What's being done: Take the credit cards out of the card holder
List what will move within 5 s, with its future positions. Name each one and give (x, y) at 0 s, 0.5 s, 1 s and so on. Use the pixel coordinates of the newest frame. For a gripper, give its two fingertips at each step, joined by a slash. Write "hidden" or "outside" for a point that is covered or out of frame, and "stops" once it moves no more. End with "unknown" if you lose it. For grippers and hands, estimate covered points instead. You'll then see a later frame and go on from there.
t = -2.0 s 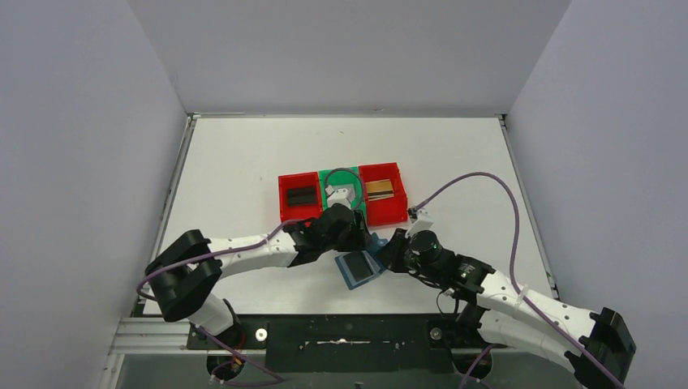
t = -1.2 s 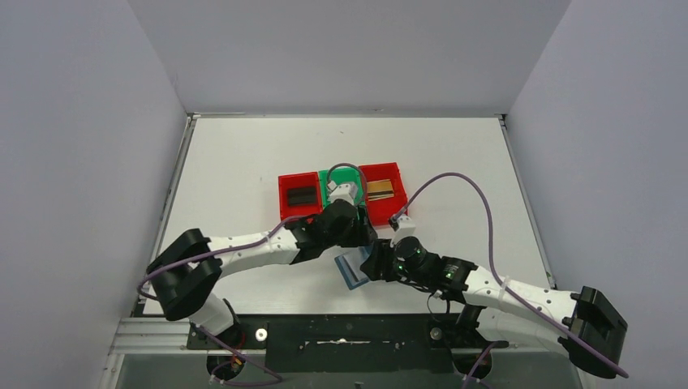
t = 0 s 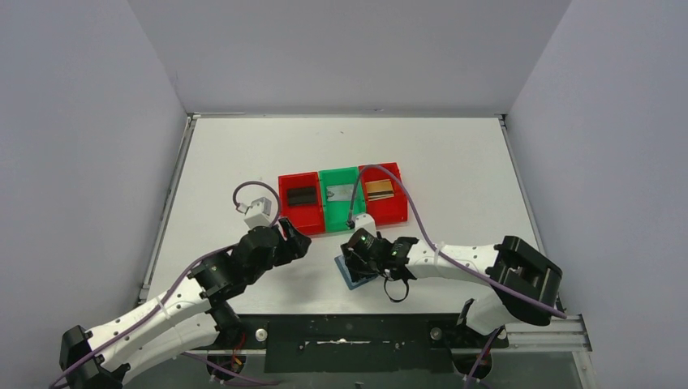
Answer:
blue card holder: (359, 267) (351, 268) (343, 268) (347, 270) (351, 270) (356, 271) stops
plain black card: (358, 265) (345, 268) (333, 272) (337, 274) (342, 275) (346, 274) (349, 272) stops
left gripper: (302, 254)/(311, 241) (303, 258)/(312, 245) (325, 268)/(336, 258) (331, 273)/(339, 265) (342, 272)/(349, 267) (353, 270)/(361, 265) (359, 270)/(368, 264) (357, 268)/(365, 261) (350, 268)/(357, 261) (344, 275)/(350, 269) (341, 274)/(348, 268)
right gripper: (345, 259)/(351, 273) (356, 264)/(357, 274) (345, 266)/(348, 273) (348, 270)/(353, 276) (350, 268)/(355, 275) (362, 266)/(366, 272) (370, 268)/(375, 274) (369, 268)/(373, 274) (364, 267)/(367, 271) stops

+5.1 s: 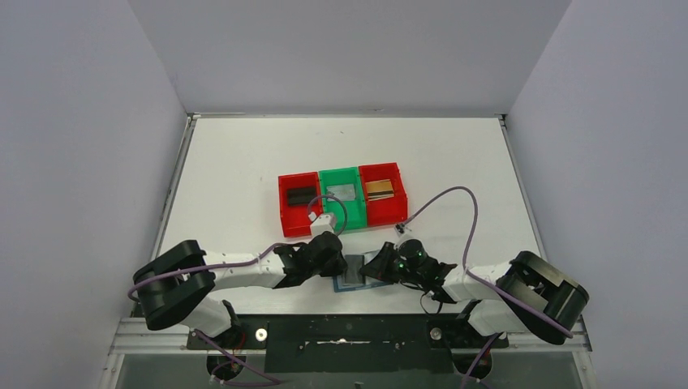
plain black card: (354, 270) (357, 270) (359, 270) (361, 271) (362, 269) (366, 270) (365, 270) (369, 266) (375, 259) (370, 252) (364, 241)
left gripper: (341, 274)/(347, 268) (343, 275)/(349, 269) (344, 275)/(349, 269) (344, 275)/(349, 269) (344, 275)/(348, 269) (344, 275)/(348, 269) (345, 275)/(349, 269) (338, 274)/(343, 268) (327, 271)/(332, 266) (319, 262)/(326, 253) (283, 223)/(271, 189)
right gripper: (360, 270)/(363, 274) (363, 271)/(367, 274) (367, 270)/(369, 274) (371, 269)/(373, 273) (370, 265)/(372, 270) (375, 266)/(377, 271) (374, 266)/(376, 270) (377, 262)/(379, 265) (383, 255)/(384, 258) (378, 249)/(379, 252) (371, 238)/(372, 241)

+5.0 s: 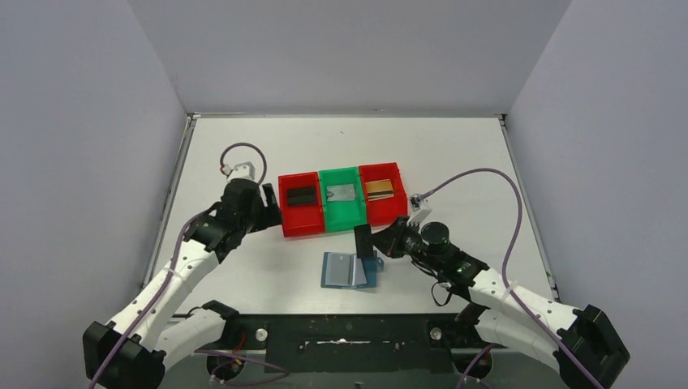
plain black card: (363, 241) (342, 204) (309, 195) (302, 197) stops
left gripper: (281, 220)/(268, 185) (254, 217)/(235, 183) (244, 214)/(218, 181) (237, 213)/(209, 181) (234, 212)/(205, 181) (235, 212)/(206, 181) (236, 212)/(207, 181) (238, 213)/(209, 181) (239, 214)/(211, 181) (255, 217)/(226, 186) (276, 221)/(245, 193)
right gripper: (371, 237)/(372, 241) (348, 200)/(351, 204) (310, 190)/(312, 196) (299, 196)/(302, 202) (298, 201)/(300, 209) (303, 212)/(307, 223) (308, 224)/(314, 238) (308, 253)/(318, 268) (308, 260)/(318, 275) (318, 261)/(327, 273) (333, 262)/(339, 271)

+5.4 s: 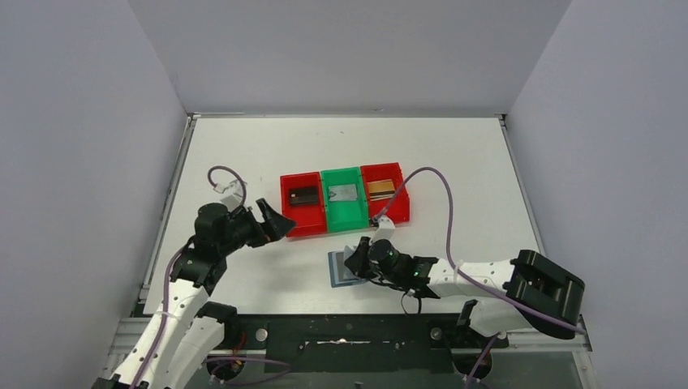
blue card holder: (354, 268) (360, 268) (366, 268) (369, 268) stops
left gripper: (295, 225)/(261, 200) (328, 246)/(313, 229) (362, 267)/(364, 259) (374, 268)/(383, 262) (381, 274)/(393, 269) (379, 271)/(389, 267) (374, 262)/(384, 257) (375, 259)/(385, 254) (371, 258)/(380, 253) (365, 251)/(375, 245) (354, 270)/(362, 264)
right gripper: (345, 262)/(349, 269) (356, 263)/(361, 269) (368, 263)/(372, 269) (385, 263)/(390, 270) (399, 257)/(403, 266) (395, 252)/(399, 260) (387, 254)/(392, 262) (382, 262)/(386, 269) (377, 258)/(382, 266) (375, 263)/(379, 268) (370, 265)/(373, 269)

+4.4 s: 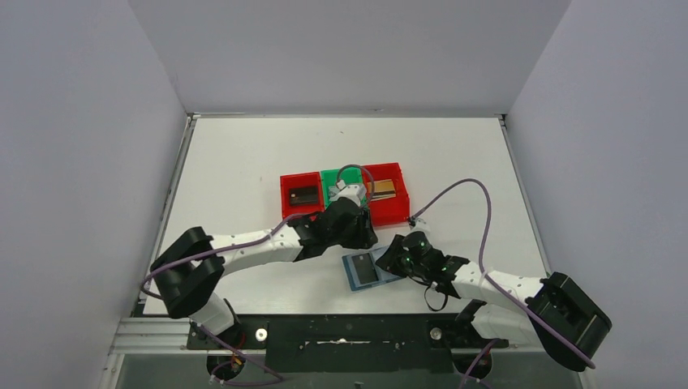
left gripper: (368, 247)/(377, 241) (356, 266)/(365, 260) (350, 275)/(358, 269) (349, 274)/(356, 268) (347, 271)/(354, 266) (347, 271)/(354, 265) (346, 271)/(353, 265) (342, 271)/(347, 265) (355, 264)/(363, 255) (358, 270)/(366, 261) (357, 269)/(365, 261)

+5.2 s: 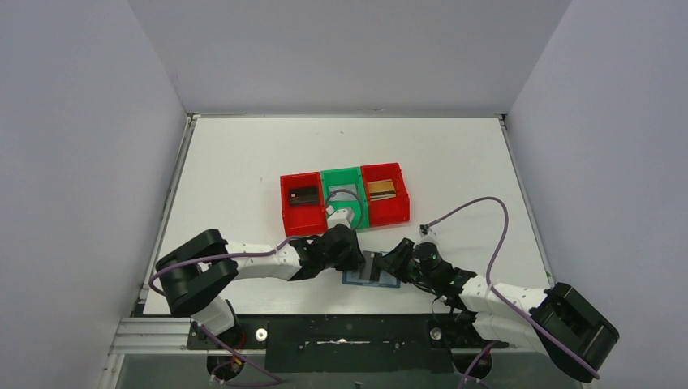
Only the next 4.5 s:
black card with chip: (370, 267) (370, 267) (370, 267) (372, 267) (373, 267) (378, 264) (384, 257) (381, 243) (370, 228) (341, 212)
left gripper: (357, 269)/(364, 261) (357, 269)/(364, 261) (357, 269)/(364, 261) (355, 269)/(363, 262) (354, 269)/(361, 263) (352, 270)/(358, 264) (346, 269)/(351, 261) (328, 246)/(329, 229) (270, 216)/(252, 181) (248, 215)/(227, 181)
right gripper: (378, 259)/(383, 269) (375, 256)/(383, 269) (377, 261)/(381, 269) (380, 264)/(382, 269) (381, 264)/(383, 268) (385, 261)/(387, 266) (391, 255)/(393, 259) (388, 243)/(390, 247) (376, 228)/(378, 232) (347, 213)/(349, 217)

